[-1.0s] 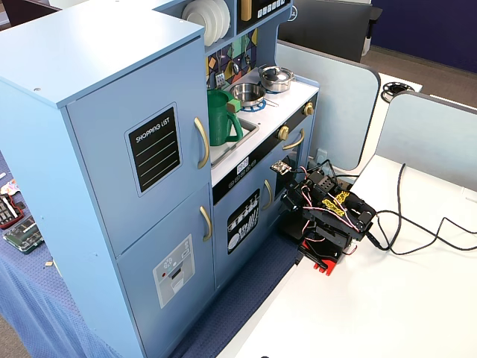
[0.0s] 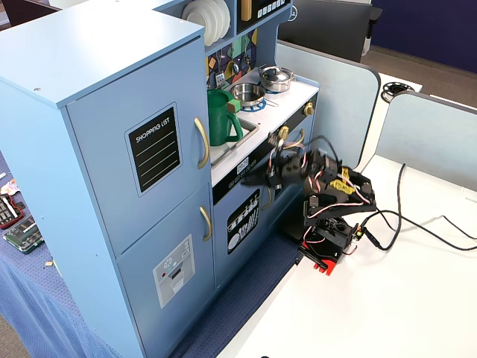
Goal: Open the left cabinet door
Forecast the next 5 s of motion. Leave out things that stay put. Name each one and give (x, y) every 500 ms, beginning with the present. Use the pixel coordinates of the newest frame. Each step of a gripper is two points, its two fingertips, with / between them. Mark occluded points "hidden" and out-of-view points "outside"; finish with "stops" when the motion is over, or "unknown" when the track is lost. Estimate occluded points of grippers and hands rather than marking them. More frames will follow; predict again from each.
blue cabinet door with shopping list: (148, 142) (148, 142) (148, 142) (156, 147) (164, 152) (169, 156) (170, 157) (172, 160) (176, 175) (178, 181) (178, 181)
gripper: (243, 180)/(242, 181) (223, 153)/(223, 155) (209, 151)/(209, 154) (202, 158)/(203, 160) (227, 182)/(228, 184) (249, 162)/(249, 162) (224, 165)/(224, 165) (216, 195)/(216, 195) (219, 207)/(220, 208) (249, 184)/(249, 184) (285, 212)/(285, 212)

